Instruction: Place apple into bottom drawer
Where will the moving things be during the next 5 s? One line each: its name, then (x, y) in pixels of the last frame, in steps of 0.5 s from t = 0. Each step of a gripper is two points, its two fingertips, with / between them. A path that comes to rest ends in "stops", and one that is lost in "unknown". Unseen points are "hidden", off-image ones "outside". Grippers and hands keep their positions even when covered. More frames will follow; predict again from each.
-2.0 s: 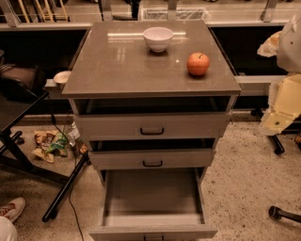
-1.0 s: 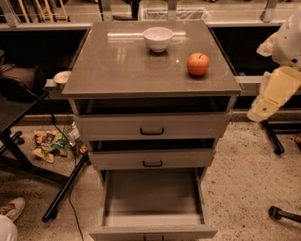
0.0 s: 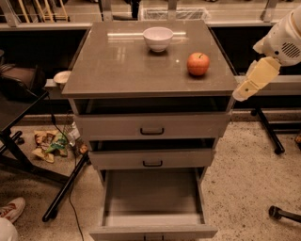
red apple: (198, 64) (198, 64) (198, 64) (198, 64) (198, 64) (198, 64) (198, 64) (198, 64) (197, 64) (207, 60) (213, 61)
robot gripper: (236, 96)/(254, 48) (226, 85)/(248, 44) (212, 72)/(238, 40) (201, 69)/(228, 41) (192, 69)/(220, 44) (188, 70)/(216, 47) (185, 69)/(207, 50) (186, 68)/(197, 56) (187, 67)/(194, 57) (197, 66)/(204, 53) (202, 69)/(209, 54)

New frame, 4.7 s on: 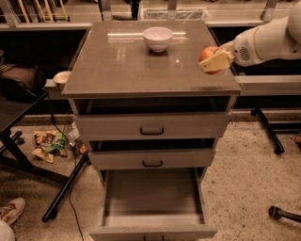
red apple: (212, 60) (213, 62) (213, 74) (211, 90) (210, 107) (207, 111) (199, 132) (192, 153) (190, 157) (180, 167) (169, 179)
robot gripper: (201, 66)/(208, 53) (203, 70)/(210, 54) (202, 82)/(209, 65) (201, 99)/(208, 81) (199, 115)/(206, 97) (197, 119)/(204, 101) (189, 140)/(196, 122) (182, 161)/(189, 143) (180, 165)/(187, 148) (170, 174)/(177, 158) (159, 186)/(166, 172)

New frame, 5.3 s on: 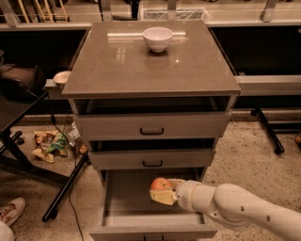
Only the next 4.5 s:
red apple: (161, 188) (159, 190) (154, 193) (151, 197) (148, 201) (147, 199) stops
robot gripper: (151, 194)/(159, 181) (150, 195)/(157, 183) (145, 199)/(152, 187) (143, 202)/(149, 191) (140, 206)/(146, 194) (138, 204)/(145, 193) (138, 202)/(144, 191) (139, 201)/(145, 190) (140, 201)/(146, 190) (139, 202)/(155, 187)

